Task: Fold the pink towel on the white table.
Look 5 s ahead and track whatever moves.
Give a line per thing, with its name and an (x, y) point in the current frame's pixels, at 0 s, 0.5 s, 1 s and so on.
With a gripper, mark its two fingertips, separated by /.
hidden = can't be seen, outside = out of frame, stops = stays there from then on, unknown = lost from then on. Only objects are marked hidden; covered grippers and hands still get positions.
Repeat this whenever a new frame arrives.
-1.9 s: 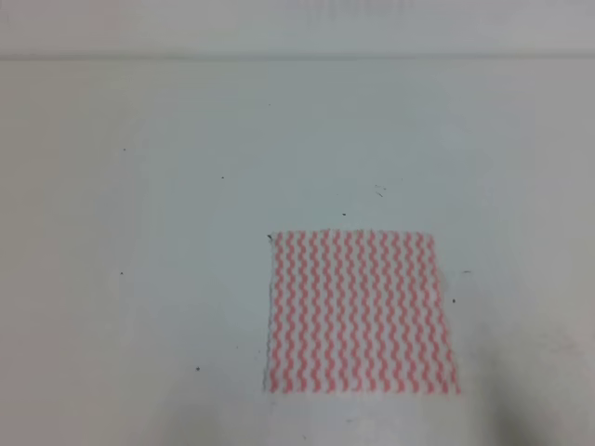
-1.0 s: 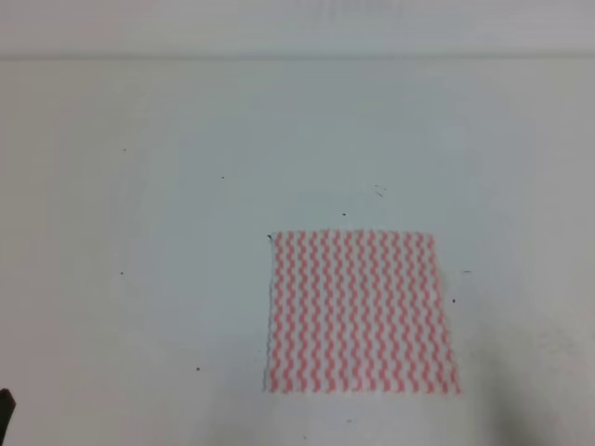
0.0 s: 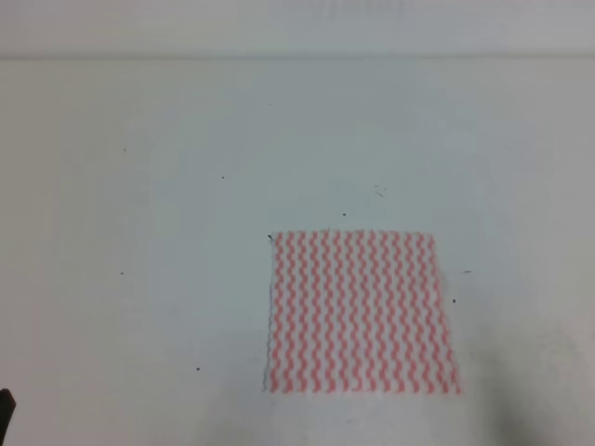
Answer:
robot's left gripper: outside outside outside outside outside outside outside (69, 292)/(70, 292) (180, 300)/(181, 300) (219, 321)/(220, 321) (217, 319)/(218, 320)
robot's right gripper: outside outside outside outside outside outside outside (567, 319)/(567, 319) (467, 353)/(468, 354) (452, 372)/(474, 377) (439, 361)/(491, 377)

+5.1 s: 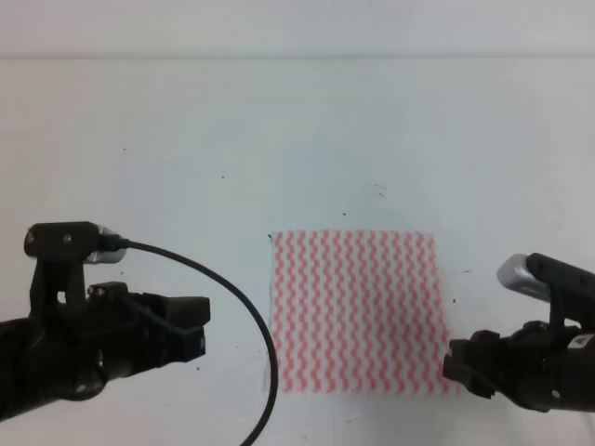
pink wavy-striped towel: (360, 311) (360, 311) (360, 311) (360, 311) (360, 311) (360, 311) (357, 309) (350, 295) (349, 292) (349, 289) (349, 286)
robot's left gripper: (217, 319)/(218, 319) (215, 316)/(215, 317) (212, 315)/(212, 315) (211, 315)/(212, 315) (212, 314)/(213, 315) (212, 315)/(213, 315) (211, 312)/(212, 313) (225, 321)/(226, 322) (257, 329)/(264, 340) (268, 322)/(287, 398) (275, 322)/(289, 404)
robot's right gripper: (439, 364)/(492, 381) (437, 384)/(493, 406) (435, 404)/(490, 427) (429, 402)/(479, 424) (420, 395)/(469, 414) (435, 397)/(449, 402) (421, 367)/(421, 367) (412, 312)/(413, 312) (417, 289)/(418, 289) stops

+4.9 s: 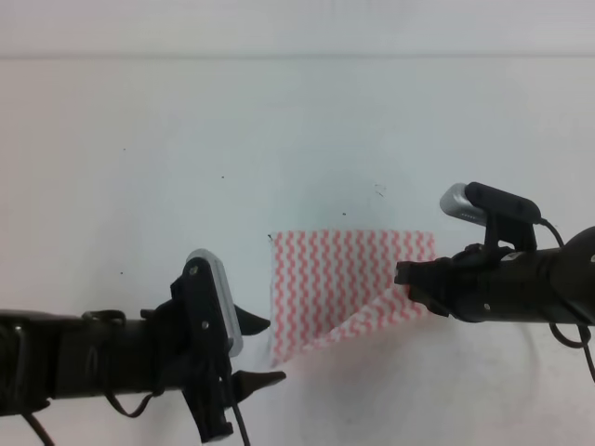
pink wavy-striped towel: (349, 286) (349, 286) (349, 286) (350, 285) (349, 286) (348, 286) (349, 286) (350, 284) (353, 279) (356, 274) (358, 269)
robot's left gripper: (275, 324)/(289, 406) (271, 317)/(285, 397) (279, 305)/(295, 384) (299, 310)/(313, 390) (293, 326)/(304, 404) (291, 343)/(298, 420) (281, 356)/(285, 395) (286, 346)/(286, 348) (297, 297)/(297, 298) (294, 288)/(294, 289) (294, 276)/(294, 277)
robot's right gripper: (417, 289)/(417, 290) (417, 290)/(417, 290) (416, 292)/(417, 292) (416, 291)/(416, 291) (416, 290)/(416, 290) (415, 292)/(415, 292) (414, 292)/(415, 292) (415, 290)/(416, 290) (417, 278)/(418, 278) (429, 267)/(429, 267) (436, 256)/(436, 256)

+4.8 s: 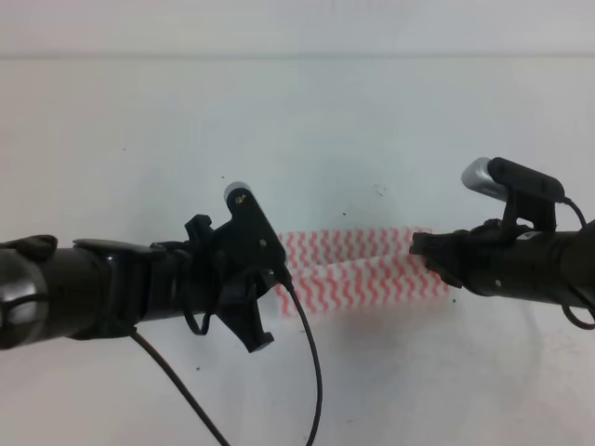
robot's left gripper: (293, 279)/(294, 280) (295, 275)/(296, 276) (296, 265)/(297, 266) (293, 262)/(293, 263) (294, 258)/(295, 258) (298, 258)/(298, 259) (296, 263)/(297, 264) (297, 260)/(297, 261) (298, 248)/(298, 249) (295, 254)/(295, 254) (290, 246)/(299, 263)
robot's right gripper: (433, 260)/(434, 260) (440, 252)/(440, 252) (440, 252)/(441, 252) (435, 252)/(435, 252) (423, 251)/(424, 251) (433, 236)/(434, 237) (425, 243)/(426, 243) (424, 237)/(424, 238) (420, 233)/(421, 233) stops

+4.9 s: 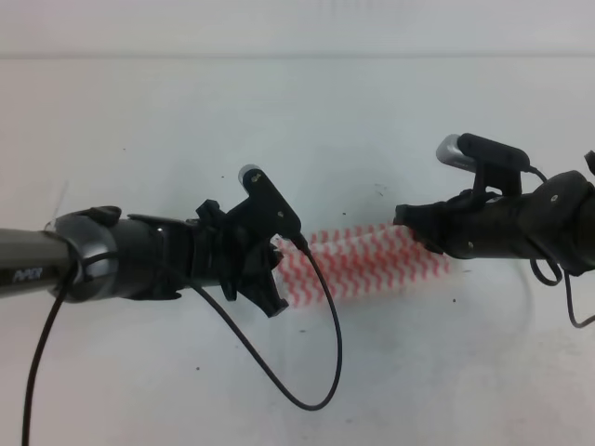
robot's left gripper: (292, 250)/(298, 260) (281, 208)/(304, 242) (345, 210)/(362, 237) (370, 266)/(376, 279) (366, 278)/(371, 291) (363, 281)/(369, 293) (364, 279)/(369, 291) (361, 280)/(367, 292) stops
robot's right gripper: (420, 235)/(420, 235) (419, 235)/(419, 235) (419, 235)/(419, 235) (419, 235)/(419, 235) (418, 235)/(419, 235) (411, 225)/(431, 233) (404, 207)/(429, 216) (382, 214)/(383, 215) (416, 209)/(416, 209) (417, 214)/(417, 214) (425, 206)/(425, 206)

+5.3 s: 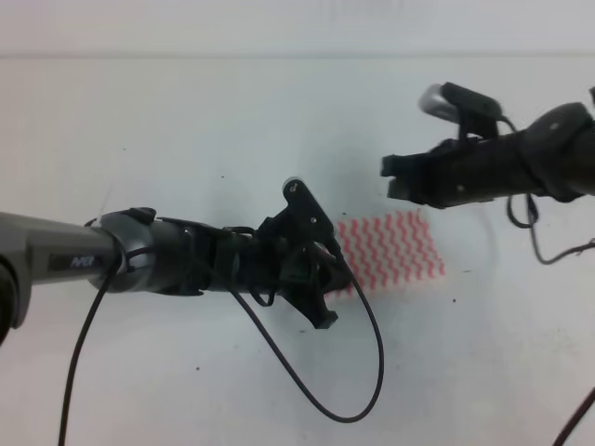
robot's left gripper: (358, 279)/(363, 291) (357, 279)/(363, 291) (355, 278)/(361, 290) (354, 277)/(360, 289) (354, 277)/(360, 289) (358, 257)/(364, 269) (342, 220)/(347, 224) (334, 266)/(335, 266) (326, 292)/(326, 292) (323, 299)/(323, 299) (310, 299)/(310, 299)
robot's right gripper: (406, 197)/(406, 197) (395, 212)/(396, 212) (406, 214)/(406, 214) (413, 207)/(413, 207) (434, 216)/(434, 216) (441, 195)/(441, 195) (393, 214)/(393, 214) (379, 252)/(379, 252) (382, 271)/(382, 271) stops

